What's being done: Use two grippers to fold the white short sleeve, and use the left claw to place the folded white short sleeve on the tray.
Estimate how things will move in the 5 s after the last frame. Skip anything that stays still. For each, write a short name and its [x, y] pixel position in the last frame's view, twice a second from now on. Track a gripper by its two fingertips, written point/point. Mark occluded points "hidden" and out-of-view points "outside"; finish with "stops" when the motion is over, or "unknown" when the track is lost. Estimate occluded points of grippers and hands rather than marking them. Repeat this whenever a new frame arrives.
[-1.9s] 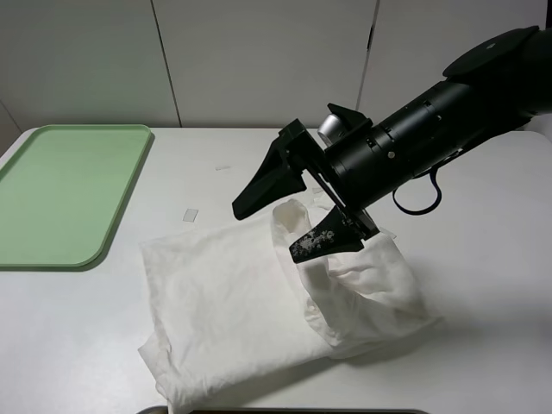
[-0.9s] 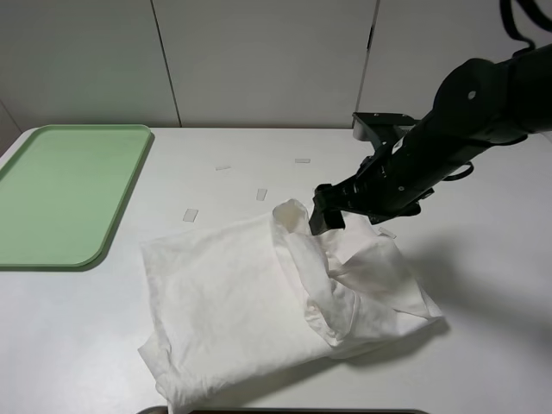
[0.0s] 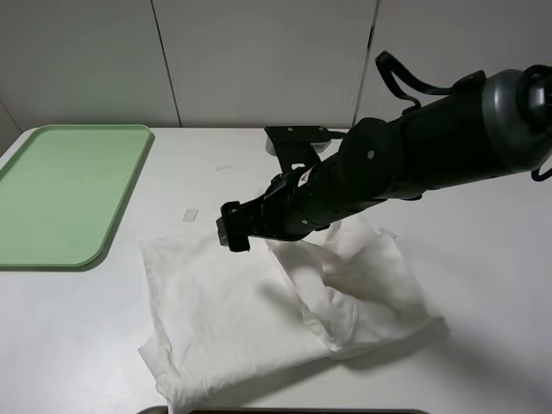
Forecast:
right gripper: [220, 234]/[225, 242] [203, 252]/[209, 261] [254, 243]/[260, 250] [238, 256]/[244, 263] [192, 255]/[198, 263] [262, 262]/[270, 268] [303, 251]/[310, 258] [279, 251]/[285, 260] [288, 238]/[294, 246] [416, 183]/[420, 192] outside

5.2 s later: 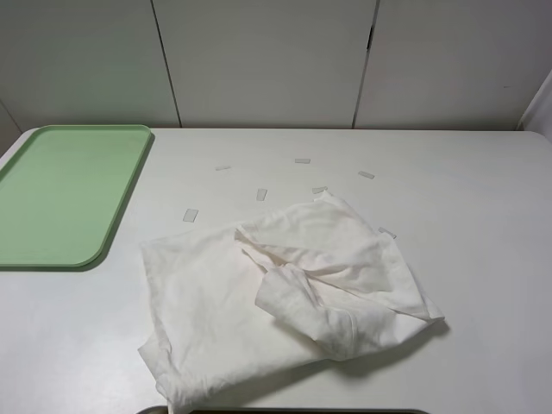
left gripper: outside outside outside outside outside outside [45, 141]/[43, 148] [110, 155]/[93, 163] [219, 179]/[175, 188] [211, 232]/[162, 248] [192, 292]/[140, 311]

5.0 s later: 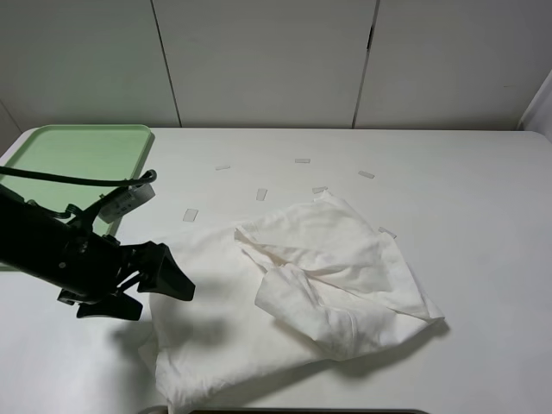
white short-sleeve shirt: [278, 294] [278, 294] [278, 294] [281, 291] [240, 267] [234, 266] [242, 258] [251, 251] [273, 261] [281, 269] [285, 271]
left gripper: [192, 292]/[140, 311] [182, 306]/[128, 320] [208, 311]/[162, 329] [189, 312]/[182, 315] [148, 244]/[143, 245] [167, 237]/[162, 238] [210, 200]/[204, 203] [234, 179]/[228, 181] [286, 216]/[281, 218] [353, 226]/[345, 230] [344, 228]/[328, 228]

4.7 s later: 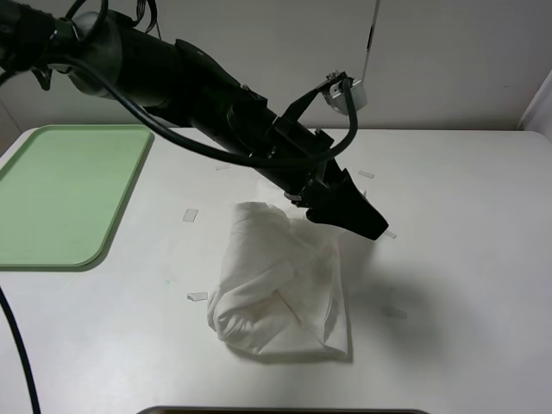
left gripper: [382, 231]/[373, 235] [314, 225]/[292, 223] [245, 218]/[212, 211] [276, 253]/[253, 250] [307, 287]/[293, 288] [327, 304]/[322, 307] [304, 248]/[299, 252] [315, 303]/[309, 307] [322, 334]/[316, 338] [311, 251]/[306, 255] [292, 219]/[288, 223]

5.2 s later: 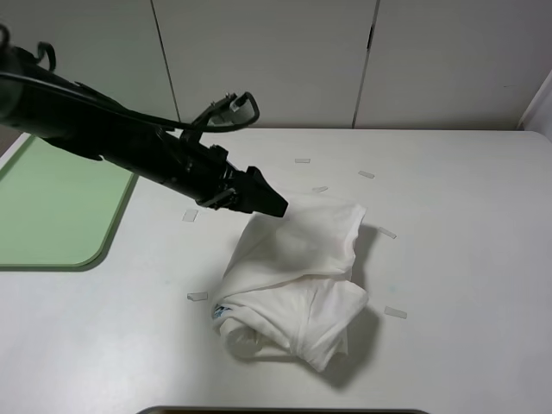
white short-sleeve shirt: [292, 277] [292, 277] [292, 278] [290, 280] [290, 280] [292, 291] [292, 293] [292, 293] [292, 293] [293, 293] [298, 294]
left gripper: [285, 209]/[282, 213] [310, 237]/[307, 242] [329, 267]/[324, 272] [311, 292]/[306, 296] [300, 312]/[294, 316] [316, 336]/[310, 340] [353, 332]/[347, 337] [361, 298]/[354, 305] [284, 233]/[267, 238] [256, 248]/[221, 253] [262, 277]/[233, 282]

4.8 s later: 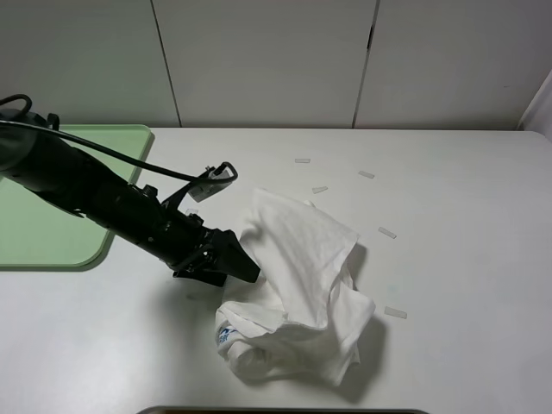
white short-sleeve shirt: [293, 293] [307, 294] [277, 279] [164, 234] [85, 188] [50, 181] [47, 188] [45, 195] stops
left gripper: [257, 275]/[226, 280] [272, 281]/[249, 287] [246, 267]/[241, 270] [135, 219]/[131, 222] [70, 185]/[66, 190] [31, 187]/[26, 191] outside outside outside outside outside

